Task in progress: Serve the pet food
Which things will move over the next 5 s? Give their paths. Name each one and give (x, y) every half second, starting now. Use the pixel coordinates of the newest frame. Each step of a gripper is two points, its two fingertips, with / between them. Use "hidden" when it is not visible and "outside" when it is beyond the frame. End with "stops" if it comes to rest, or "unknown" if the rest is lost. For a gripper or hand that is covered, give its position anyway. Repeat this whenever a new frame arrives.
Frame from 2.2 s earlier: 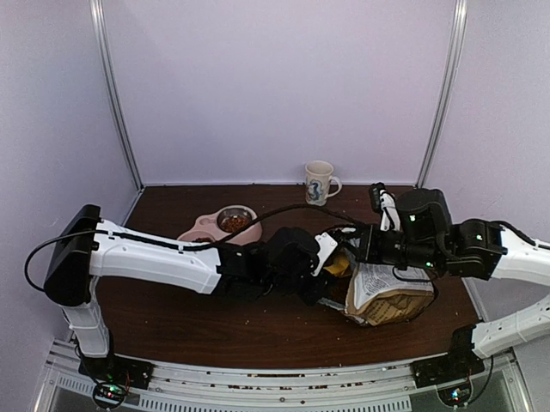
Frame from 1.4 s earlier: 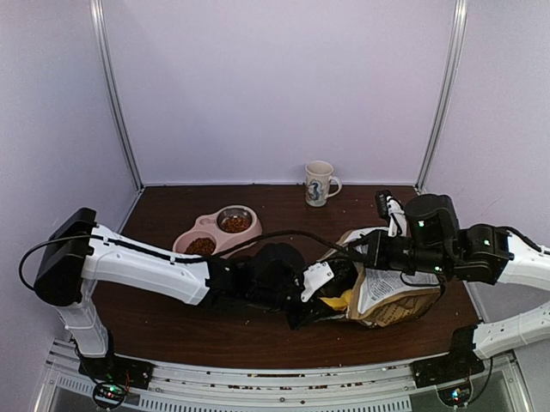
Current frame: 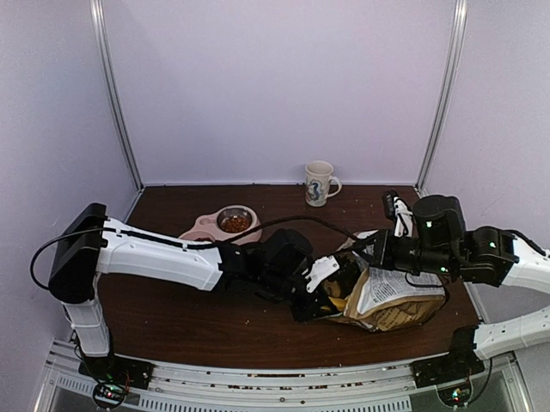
yellow plastic scoop: (345, 303) (332, 297) (324, 281) (319, 266) (303, 254) (279, 234) (238, 205) (215, 213) (200, 221) (205, 215) (205, 209)
robot's left gripper: (332, 308)/(335, 315) (317, 305)/(321, 306) (299, 279)/(302, 276) (290, 273)/(293, 269) (279, 264)/(280, 259) (251, 245)/(251, 239) (215, 221)/(215, 215) (191, 227)/(192, 220) (185, 231)/(187, 225) (191, 225)/(195, 220) (194, 217)/(198, 213)
robot's right gripper: (355, 246)/(356, 246) (361, 241)/(361, 241) (365, 237)/(366, 237) (367, 235)/(368, 235) (369, 233)/(370, 233) (372, 231)/(373, 232) (373, 231)/(373, 232) (372, 231)/(373, 232) (372, 231)/(373, 231) (373, 230)/(374, 231) (377, 229)/(377, 230)

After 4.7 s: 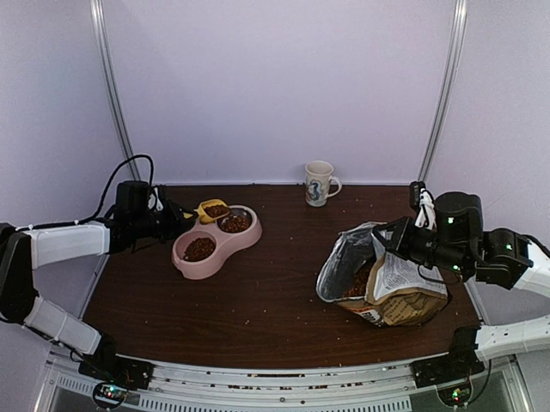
dog food bag: (384, 276) (385, 276) (385, 276) (383, 276) (383, 276) (381, 276) (380, 276) (380, 274) (356, 285) (329, 299) (327, 297)
yellow plastic scoop: (206, 212) (204, 208) (201, 200) (205, 196) (208, 202) (216, 241) (224, 280) (223, 288) (221, 290) (219, 289) (217, 289)
robot's left gripper: (193, 220)/(196, 215) (194, 216)/(198, 212) (186, 205)/(192, 202) (190, 201)/(197, 201) (190, 200)/(197, 201) (204, 271)/(209, 271) (201, 284)/(211, 281) (170, 279)/(194, 277) (177, 241)/(196, 252) (246, 251)/(261, 284) (284, 255)/(298, 290)
robot's right gripper: (375, 230)/(375, 231) (377, 229)/(377, 230) (376, 229)/(377, 230) (374, 230)/(374, 230) (374, 230)/(374, 230) (370, 231)/(370, 232) (366, 233)/(367, 233) (366, 232)/(367, 232) (324, 255)/(325, 254) (320, 252)/(320, 251) (317, 251)/(317, 250)

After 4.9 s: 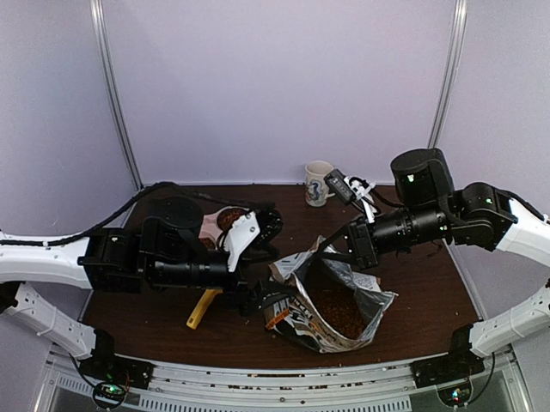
dog food bag: (327, 298) (328, 289) (320, 268) (318, 269) (312, 270) (309, 270) (309, 270) (309, 270) (311, 273) (313, 281) (312, 289)
robot's left gripper: (280, 254)/(295, 291) (301, 269)/(301, 270) (272, 219)/(273, 219) (269, 218)/(269, 218) (307, 254)/(307, 254) (319, 227)/(335, 242) (226, 205)/(252, 209) (217, 216)/(242, 218) (211, 213)/(236, 215) (229, 205)/(249, 220) (259, 211)/(273, 227)
robot's right gripper: (317, 251)/(317, 250) (320, 240)/(328, 234) (387, 235)/(387, 224) (340, 315)/(352, 303) (335, 262)/(354, 258) (336, 239)/(362, 234) (356, 224)/(382, 228) (305, 258)/(348, 252) (315, 257)/(316, 256) (346, 259)/(346, 258) (352, 262)/(352, 262)

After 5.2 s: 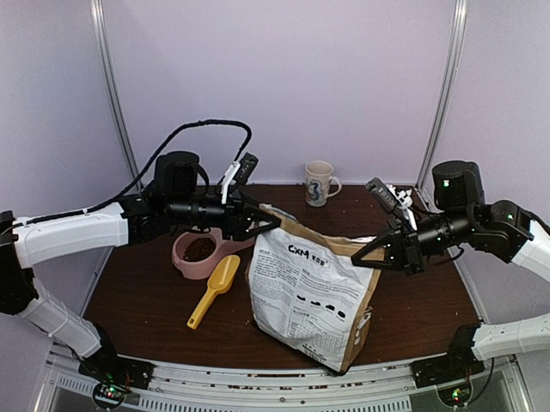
dog food bag: (313, 289) (310, 289) (299, 292) stops
robot's left gripper: (273, 213)/(279, 223) (267, 227)/(267, 228) (233, 228)/(236, 237) (220, 194)/(231, 210) (248, 193)/(262, 212) (338, 213)/(354, 239) (343, 244)/(349, 258) (347, 257)/(348, 257) (347, 257)/(347, 257) (332, 252)/(334, 259) (329, 253)/(329, 254)
robot's right gripper: (353, 260)/(352, 259) (358, 253)/(358, 252) (363, 248)/(362, 232) (358, 249)/(359, 238) (357, 246)/(357, 246) (359, 248)/(359, 247) (360, 252)/(360, 251) (357, 252)/(357, 250) (352, 253)/(351, 250) (352, 253)/(351, 252) (345, 254)/(344, 251)

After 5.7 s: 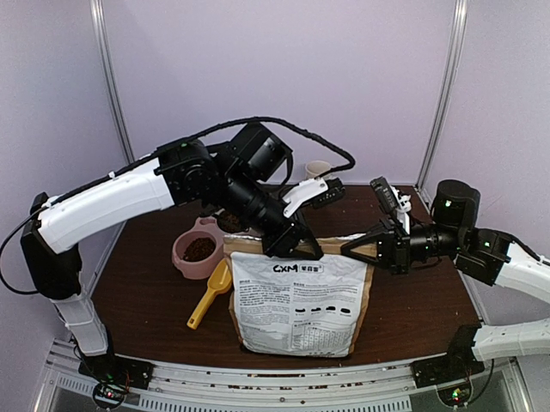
dog food bag: (298, 294) (298, 294) (299, 293) (300, 293) (304, 293) (310, 293) (318, 293) (326, 297) stops
robot's left gripper: (317, 251)/(319, 256) (311, 249)/(312, 253) (302, 246)/(303, 248) (295, 244)/(295, 244) (282, 236)/(284, 241) (266, 234)/(267, 237) (255, 235)/(255, 236) (270, 245)/(272, 250) (230, 215)/(238, 234) (235, 221)/(241, 238) (263, 241)/(265, 255)
robot's right gripper: (342, 251)/(342, 250) (342, 250)/(342, 249) (342, 249)/(342, 248) (342, 247)/(342, 247) (345, 248)/(345, 248) (349, 250)/(349, 249) (359, 251)/(359, 251) (369, 234)/(374, 210) (285, 250)/(295, 222) (272, 257)/(275, 245) (274, 252)/(274, 251)

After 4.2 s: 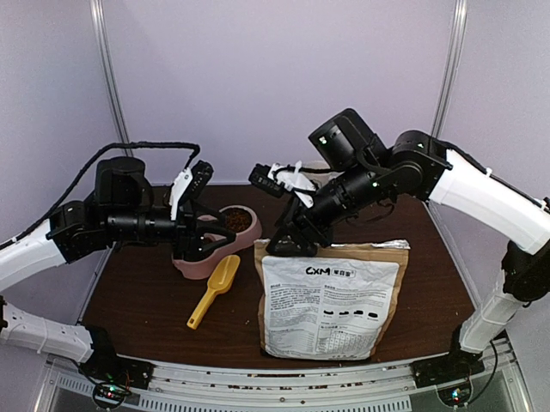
dog food bag: (328, 298) (328, 298) (330, 297) (333, 298) (334, 298) (334, 298) (332, 297) (331, 297) (329, 296) (323, 295) (316, 292)
robot's left gripper: (226, 219)/(234, 236) (247, 226)/(251, 244) (268, 247)/(268, 249) (271, 249)/(271, 249) (272, 248)/(272, 249) (271, 248)/(271, 249) (269, 247)/(269, 248) (268, 247)/(268, 247) (267, 245)/(267, 246) (263, 244)/(263, 244) (257, 241)/(257, 241)
robot's right gripper: (269, 251)/(276, 229) (274, 252)/(274, 251) (276, 252)/(276, 251) (285, 258)/(286, 256) (302, 254)/(302, 253) (313, 258)/(313, 255) (327, 254)/(328, 250) (337, 253)/(338, 249) (344, 252)/(346, 248) (352, 252)/(353, 248) (355, 250)/(357, 247)

